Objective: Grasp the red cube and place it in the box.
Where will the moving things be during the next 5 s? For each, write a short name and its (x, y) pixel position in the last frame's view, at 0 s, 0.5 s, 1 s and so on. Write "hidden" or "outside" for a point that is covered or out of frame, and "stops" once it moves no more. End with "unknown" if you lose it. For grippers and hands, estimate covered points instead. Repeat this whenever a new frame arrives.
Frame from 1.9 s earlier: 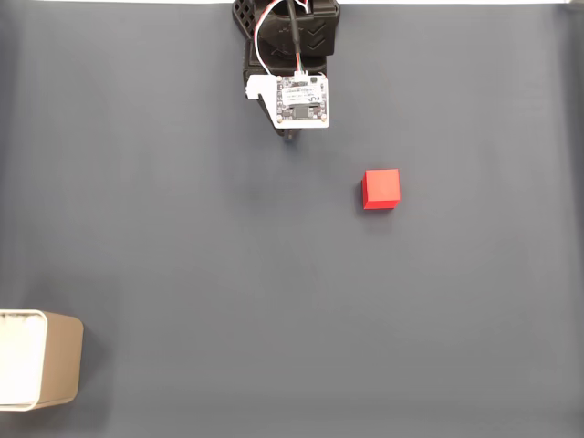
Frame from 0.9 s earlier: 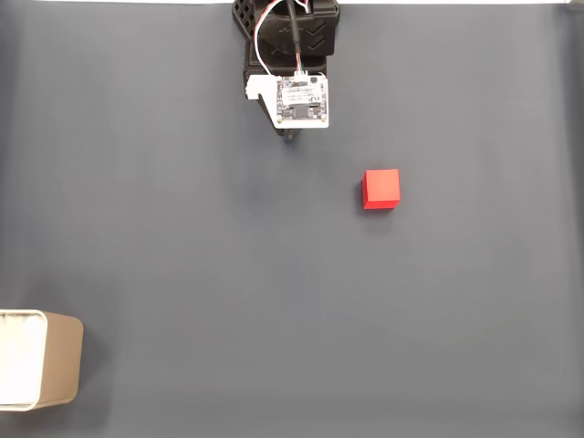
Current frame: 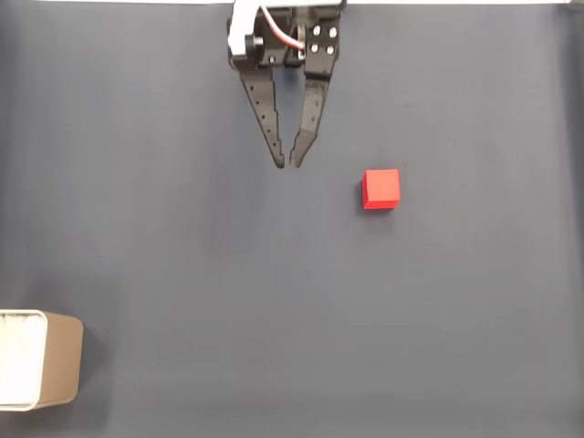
black robot gripper: (281, 167) (283, 174) (298, 173) (339, 173) (364, 170) (382, 162) (381, 167) (380, 172) (375, 174) (371, 175) (373, 181)

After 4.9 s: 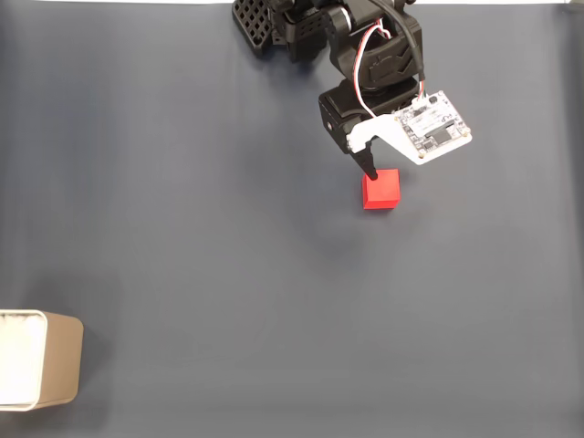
red cube: (381, 189) (381, 189) (381, 189) (381, 189) (381, 189) (388, 190) (397, 188) (406, 184) (408, 183) stops
black robot gripper: (374, 179) (367, 188) (365, 191) (363, 193) (361, 196) (370, 196) (381, 195) (391, 192) stops

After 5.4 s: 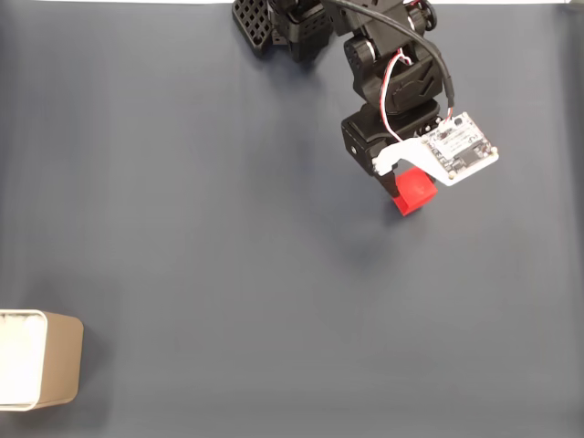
red cube: (414, 191) (407, 212) (382, 243) (338, 286) (260, 322) (182, 358) (102, 372) (47, 373) (7, 370) hidden hidden
black robot gripper: (396, 196) (387, 216) (359, 243) (314, 281) (238, 315) (161, 349) (80, 357) (31, 355) (0, 351) (0, 339) (0, 333)

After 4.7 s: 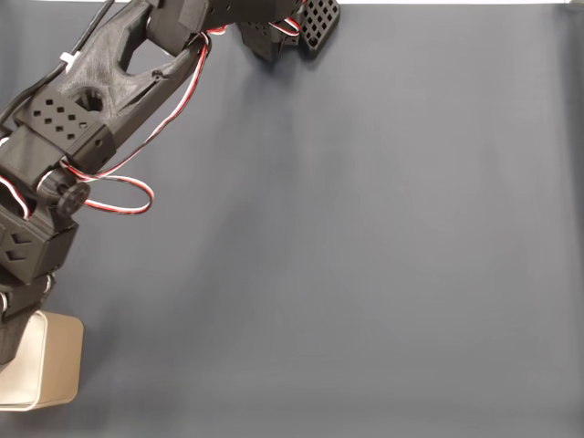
black robot gripper: (0, 334) (0, 332) (0, 331) (0, 329) (0, 328) (0, 328) (0, 328) (0, 340) (142, 264) (285, 187) (282, 151)

